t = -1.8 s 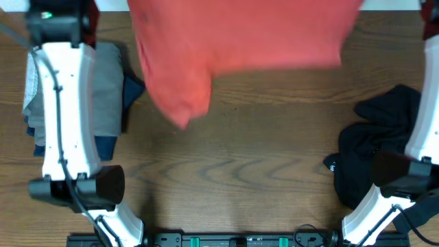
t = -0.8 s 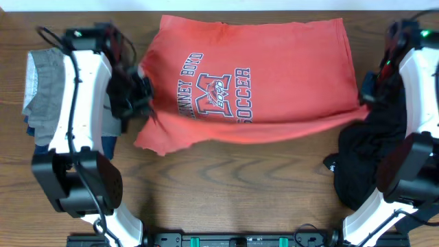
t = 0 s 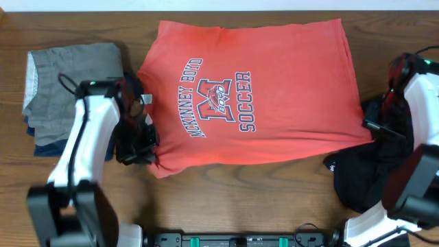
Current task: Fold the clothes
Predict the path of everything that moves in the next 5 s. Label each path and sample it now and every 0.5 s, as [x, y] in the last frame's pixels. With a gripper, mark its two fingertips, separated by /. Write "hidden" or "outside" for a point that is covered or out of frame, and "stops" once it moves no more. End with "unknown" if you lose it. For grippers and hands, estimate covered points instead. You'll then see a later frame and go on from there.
red printed T-shirt: [250, 95] [252, 79] [252, 75] stops
robot's left gripper: [157, 162]/[158, 162] [152, 122]/[152, 121] [151, 102]/[152, 101] [153, 91]/[155, 90] [151, 87]/[155, 84] [155, 110]/[160, 107] [160, 113]/[164, 110] stops
robot's right gripper: [375, 139]/[375, 139] [373, 113]/[373, 113] [370, 90]/[370, 90] [362, 84]/[362, 84] [350, 75]/[369, 84] [362, 121]/[365, 123] [359, 139]/[363, 142] [392, 115]/[398, 121] [364, 119]/[365, 120] [383, 119]/[387, 121] [401, 109]/[408, 116]

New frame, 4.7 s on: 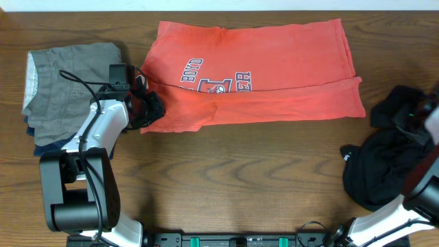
red printed T-shirt: [252, 74] [252, 74] [252, 74] [252, 74] [257, 85] stops
robot's left gripper: [160, 114]/[165, 111] [159, 114]/[165, 110] [159, 114]/[165, 110] [156, 115]/[166, 109] [156, 130]/[167, 124] [159, 128]/[175, 119] [184, 123]/[209, 123] [194, 122]/[210, 125] [192, 127]/[207, 130] [199, 129]/[209, 132] [197, 122]/[202, 124]
robot's right gripper: [404, 127]/[407, 130] [374, 102]/[385, 112] [355, 113]/[367, 120] [352, 115]/[352, 115] [366, 146]/[366, 146] [359, 138]/[364, 143] [355, 127]/[362, 133] stops

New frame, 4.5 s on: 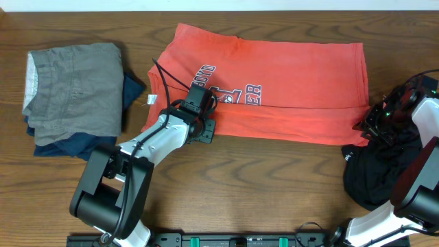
robot's left gripper: [199, 129]/[207, 131] [198, 121]/[202, 122] [201, 93]/[203, 94] [198, 117]/[209, 120] [201, 120]/[212, 124] [201, 123]/[211, 126] [206, 117]/[207, 117] [197, 96]/[214, 100] [156, 106]/[176, 105] [151, 118]/[170, 115] [153, 123]/[171, 120]
robot's right gripper: [354, 128]/[361, 134] [354, 128]/[361, 134] [355, 128]/[362, 134] [356, 129]/[362, 135] [356, 129]/[362, 135] [356, 129]/[362, 135] [356, 129]/[362, 135] [356, 129]/[362, 135] [357, 125]/[364, 130] [358, 115]/[365, 120] [353, 112]/[355, 113]

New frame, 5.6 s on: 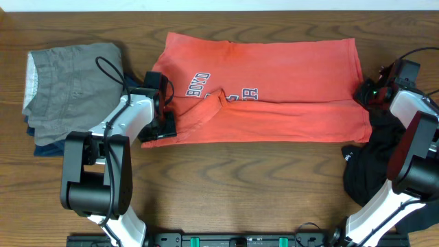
red printed T-shirt: [256, 91] [254, 104] [253, 106] [253, 109] [256, 117] [259, 125] stops
crumpled black garment: [396, 155] [396, 155] [396, 156] [397, 157] [399, 158] [401, 160] stops
robot's left gripper: [152, 139]/[169, 136] [149, 162]/[165, 160] [146, 180]/[162, 177] [147, 138]/[165, 134] [154, 147]/[171, 142] [156, 165]/[173, 160] [147, 157]/[168, 152] [149, 96]/[180, 91] [161, 66]/[190, 65] [166, 64]/[188, 62] [177, 69]/[182, 68]
robot's right gripper: [354, 95]/[358, 98] [355, 106]/[360, 110] [358, 125]/[364, 129] [353, 125]/[355, 126] [351, 142]/[353, 143] [367, 171]/[367, 171] [355, 150]/[359, 153] [336, 118]/[353, 127] [334, 122]/[351, 130] [337, 123]/[353, 131] [342, 123]/[353, 129]

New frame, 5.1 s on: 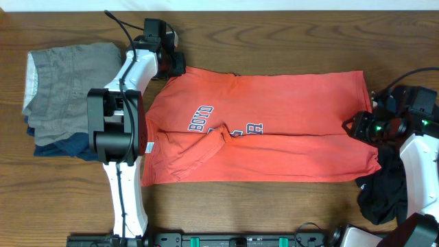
red printed T-shirt: [260, 127] [260, 127] [260, 127] [260, 127] [260, 127] [260, 127] [260, 127] [260, 127] [260, 128] [260, 136] [261, 145]
robot's left gripper: [178, 69]/[181, 68] [173, 63]/[174, 63] [164, 61]/[184, 57] [167, 69]/[188, 65] [174, 70]/[188, 68] [184, 70]/[184, 70] [182, 69]/[182, 69] [181, 74]/[182, 74] [172, 75]/[172, 75] [168, 99]/[169, 98] [163, 117]/[164, 117]
robot's right gripper: [344, 124]/[353, 128] [352, 96]/[366, 102] [346, 81]/[363, 88] [345, 87]/[362, 94] [345, 87]/[363, 95] [347, 84]/[365, 91] [352, 64]/[371, 70] [347, 68]/[362, 73] [353, 78]/[353, 78] [376, 86]/[376, 86] [384, 119]/[384, 119]

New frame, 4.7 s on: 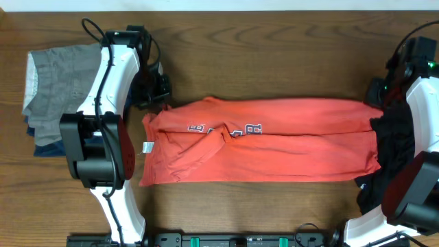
red printed T-shirt: [261, 141] [261, 148] [261, 152] stops
robot's left gripper: [165, 110]/[166, 110] [162, 119]/[163, 119] [161, 128]/[162, 128] [160, 148]/[164, 147] [156, 156]/[166, 153] [169, 144]/[178, 141] [170, 146]/[179, 143] [171, 157]/[181, 154] [171, 158]/[181, 155] [172, 156]/[182, 153] [173, 141]/[185, 137]
robot's right gripper: [375, 105]/[375, 105] [387, 123]/[387, 123] [382, 136]/[382, 136] [382, 136]/[382, 136] [381, 137]/[385, 138] [375, 147]/[381, 150] [374, 150]/[384, 155] [366, 132]/[373, 135] [362, 163]/[366, 167] [359, 146]/[367, 150] [346, 138]/[354, 141]

